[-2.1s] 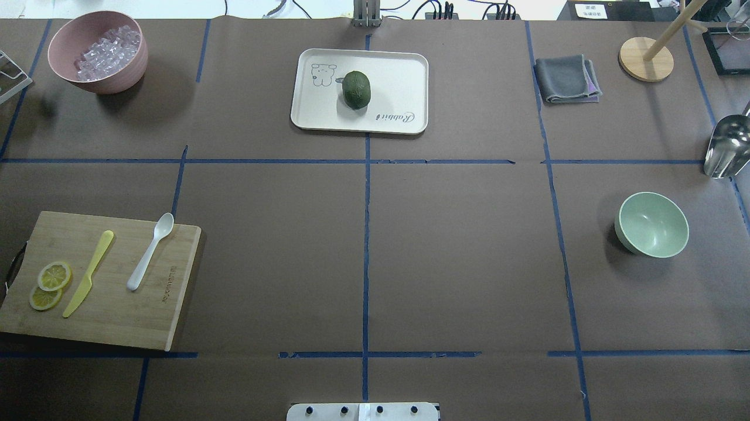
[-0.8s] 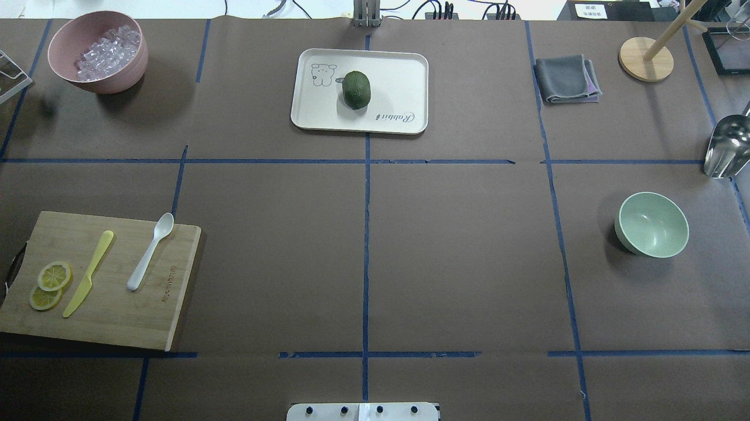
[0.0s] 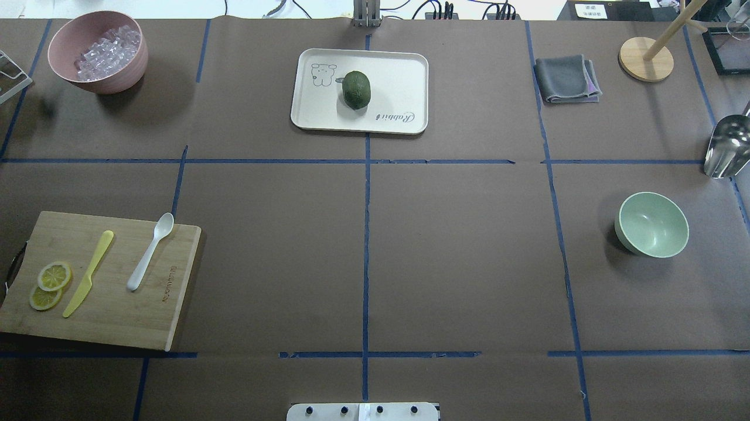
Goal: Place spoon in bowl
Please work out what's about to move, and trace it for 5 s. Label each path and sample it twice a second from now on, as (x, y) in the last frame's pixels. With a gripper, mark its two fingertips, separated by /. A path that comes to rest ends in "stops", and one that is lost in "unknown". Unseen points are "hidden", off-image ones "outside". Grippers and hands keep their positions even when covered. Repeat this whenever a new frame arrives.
green bowl: (652, 225) (652, 225) (652, 225) (652, 225) (652, 225) (652, 225) (646, 222) (590, 201) (464, 201) (390, 221) (371, 223)
robot's left gripper: outside outside (18, 208)/(56, 222) (40, 209)/(77, 223) (43, 210)/(80, 224) (43, 210)/(80, 224) (43, 210)/(80, 224) (57, 212)/(95, 225) (105, 222)/(143, 237) (125, 230)/(162, 246) (131, 234)/(167, 251)
robot's right gripper: outside outside outside outside (696, 206)/(736, 209) (664, 223)/(701, 224) (664, 225)/(681, 225) (615, 206)/(617, 206) (484, 213)/(485, 214) (418, 234)/(420, 235) (399, 237)/(401, 237)

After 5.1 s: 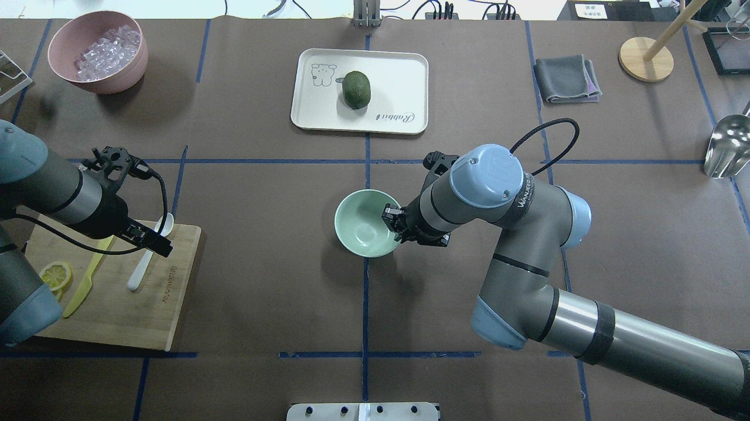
white spoon: (151, 249) (151, 249) (151, 249) (151, 249) (151, 249) (156, 247) (161, 244) (186, 241) (269, 237) (338, 239) (363, 244)
robot's left gripper: (132, 235)/(168, 251) (130, 239)/(166, 255) (131, 243)/(163, 257) (137, 244)/(164, 256) (139, 241)/(160, 250) (144, 246)/(162, 254) (152, 250)/(158, 253) (183, 236)/(189, 239) (267, 233)/(274, 236) (339, 239)/(346, 241) (359, 246)/(368, 248)
robot's right gripper: (398, 237)/(401, 238) (388, 225)/(411, 236) (448, 172)/(488, 198) (482, 164)/(521, 192) (487, 167)/(527, 195) (487, 168)/(526, 195) (487, 168)/(526, 195) (495, 166)/(534, 194) (524, 157)/(563, 185) stops

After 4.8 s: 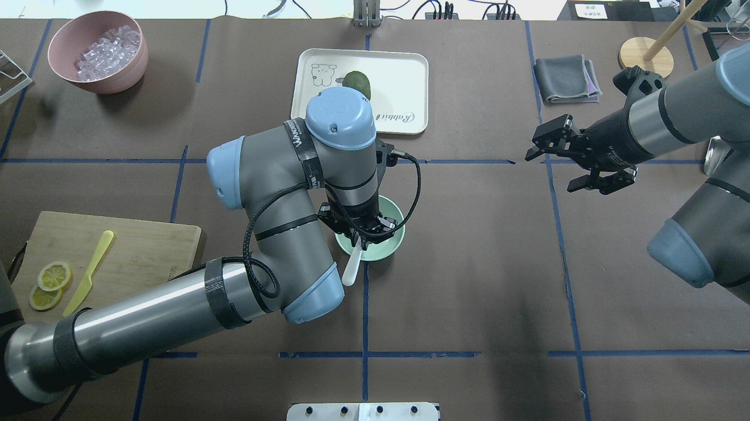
robot's left gripper: (356, 244)/(363, 246) (347, 237)/(376, 244) (249, 185)/(294, 194) (72, 151)/(113, 168) outside outside outside outside outside outside outside
robot's right gripper: (528, 158)/(566, 186) (537, 165)/(576, 191) (609, 174)/(651, 190) (713, 169)/outside outside outside outside outside stops

